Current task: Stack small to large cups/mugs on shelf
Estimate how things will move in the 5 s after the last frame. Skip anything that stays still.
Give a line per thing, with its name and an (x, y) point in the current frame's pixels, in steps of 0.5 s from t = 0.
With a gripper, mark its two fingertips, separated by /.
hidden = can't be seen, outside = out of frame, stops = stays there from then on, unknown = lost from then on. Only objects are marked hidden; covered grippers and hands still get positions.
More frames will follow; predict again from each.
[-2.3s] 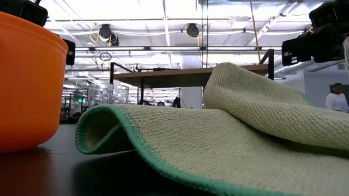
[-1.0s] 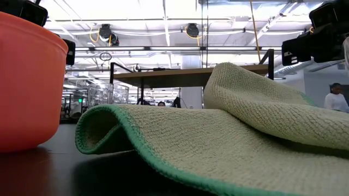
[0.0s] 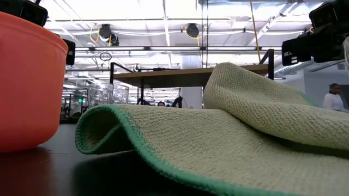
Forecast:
left gripper: (74, 44)/(75, 45) (73, 40)/(75, 42) (73, 37)/(74, 39) (78, 29)/(79, 32) (89, 17)/(90, 20) (112, 18)/(113, 21) (129, 14)/(129, 17) (135, 26)/(134, 28) (134, 40)/(133, 42) (127, 44)/(127, 46) (124, 64)/(126, 64)

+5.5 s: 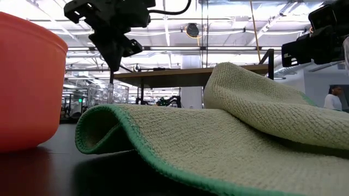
clear glass mug with frosted base: (108, 106) (108, 106) (108, 106) (108, 106) (108, 106) (108, 106) (108, 106) (108, 106) (107, 106) (103, 106) (99, 105)
left gripper: (115, 71)/(117, 71) (116, 70)/(119, 70) (114, 70)/(119, 71) (106, 67)/(117, 74) (108, 71)/(121, 79) (109, 76)/(123, 84) (106, 82)/(121, 88) (104, 88)/(119, 93) (103, 92)/(117, 97) (106, 92)/(116, 96) (109, 93)/(115, 94)

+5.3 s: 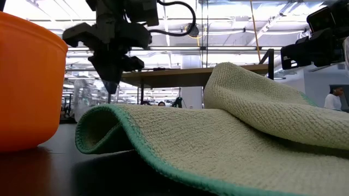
clear glass mug with frosted base: (97, 105) (97, 105) (92, 106) (98, 91) (99, 78) (101, 64) (102, 48) (98, 45) (99, 46) (113, 37) (127, 34)
left gripper: (111, 93)/(114, 94) (112, 93)/(115, 94) (107, 93)/(111, 93) (113, 80)/(117, 81) (114, 69)/(117, 69) (114, 57)/(117, 58) (113, 42)/(117, 43) (107, 41)/(110, 41) (107, 41)/(110, 42) (119, 32)/(122, 32) (131, 29)/(134, 29)

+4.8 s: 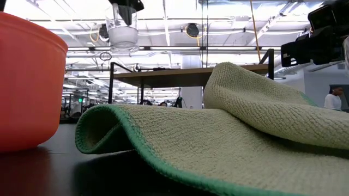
clear glass mug with frosted base: (123, 30) (133, 39) (132, 40) (134, 44) (141, 46) (141, 47) (140, 48) (139, 53) (138, 57) stops
left gripper: (128, 25)/(130, 25) (136, 34)/(139, 34) (136, 34)/(138, 34) (137, 37)/(139, 37) (142, 40)/(145, 39) (143, 40)/(145, 40) (142, 41)/(145, 41) (142, 46)/(145, 46) (141, 52)/(144, 52) (140, 54)/(143, 54) (140, 55)/(144, 55)

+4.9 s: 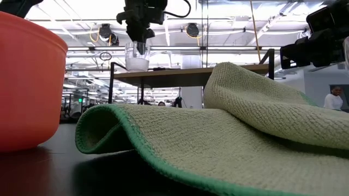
left gripper: (141, 54)/(143, 54) (138, 56)/(145, 56) (140, 57)/(146, 56) (140, 54)/(147, 57) (140, 51)/(147, 55) (141, 46)/(147, 51) (145, 36)/(148, 37) (142, 22)/(144, 22) (137, 11)/(139, 10) (135, 7)/(137, 6) (135, 7)/(137, 5)

